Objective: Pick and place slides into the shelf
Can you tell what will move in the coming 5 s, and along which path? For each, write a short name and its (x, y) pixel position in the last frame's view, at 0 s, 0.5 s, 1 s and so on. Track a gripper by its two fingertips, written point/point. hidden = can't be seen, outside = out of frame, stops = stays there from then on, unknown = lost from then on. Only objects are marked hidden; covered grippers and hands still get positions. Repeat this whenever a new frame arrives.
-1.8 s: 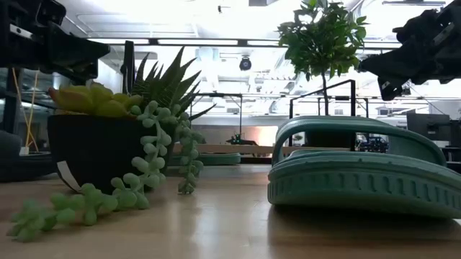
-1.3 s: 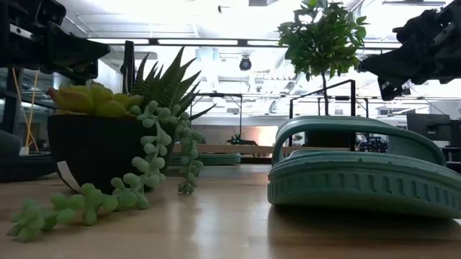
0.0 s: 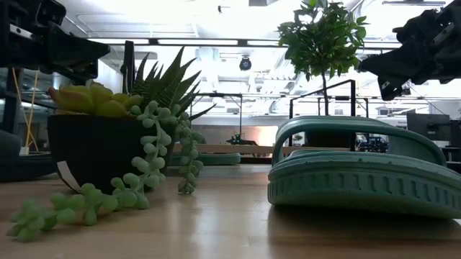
robot's left gripper: (109, 49)/(109, 49) (109, 49)/(109, 49) (111, 50)/(111, 50) (111, 44)/(111, 44) (112, 45)/(112, 45) (119, 36)/(119, 36) outside outside outside outside outside
robot's right gripper: (360, 67)/(360, 67) (360, 67)/(360, 67) (360, 67)/(360, 67) (360, 66)/(360, 66) (357, 70)/(357, 70) (358, 28)/(358, 28) outside (389, 11)/(389, 13) outside (459, 9)/(456, 18) outside

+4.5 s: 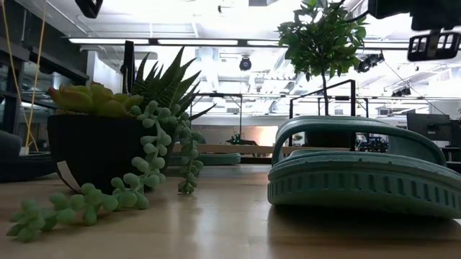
robot's right gripper: (459, 9)/(456, 18) outside outside outside outside outside outside outside outside outside outside

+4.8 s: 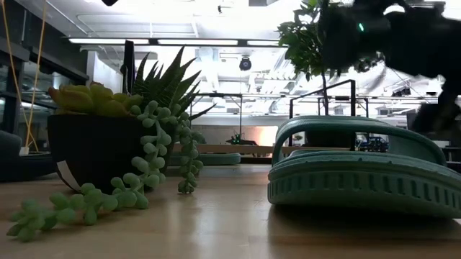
black slide sandal: hidden hidden hidden (328, 53) (281, 31) (234, 9) (219, 2) (225, 6) hidden hidden hidden
robot's right gripper: outside outside (379, 14)/(379, 14) (305, 27)/(305, 27) (254, 2)/(254, 2) outside outside outside outside outside outside

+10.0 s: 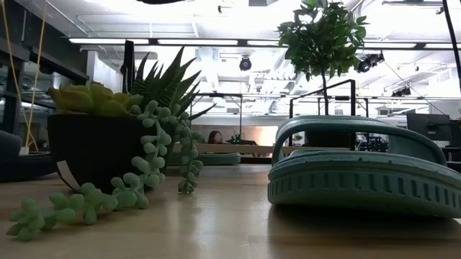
black slide sandal: (173, 0) (181, 0) (190, 0) (198, 1) (207, 3) (215, 3) (225, 1) hidden hidden (232, 14) (217, 33)
robot's left gripper: outside outside outside outside outside (160, 4)/outside (161, 2)/outside outside outside stops
robot's right gripper: outside outside outside outside outside outside outside outside outside (258, 5)/(258, 7) (234, 30)/(234, 32)

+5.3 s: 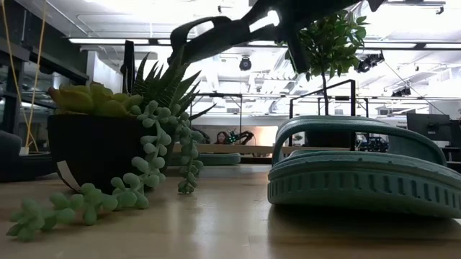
black slide sandal: (210, 41) (198, 61) (191, 86) (180, 103) (173, 110) (169, 115) (164, 119) (163, 121) (163, 122) (162, 124) hidden
robot's right gripper: (228, 38)/(229, 40) (217, 57)/(218, 59) (219, 74)/(220, 76) (204, 97)/(204, 99) (191, 103)/(192, 105) (191, 108)/(192, 110) (191, 110)/(192, 112) (192, 111)/(192, 114) (190, 109)/(191, 111) (188, 106)/(188, 109) (185, 101)/(187, 104)

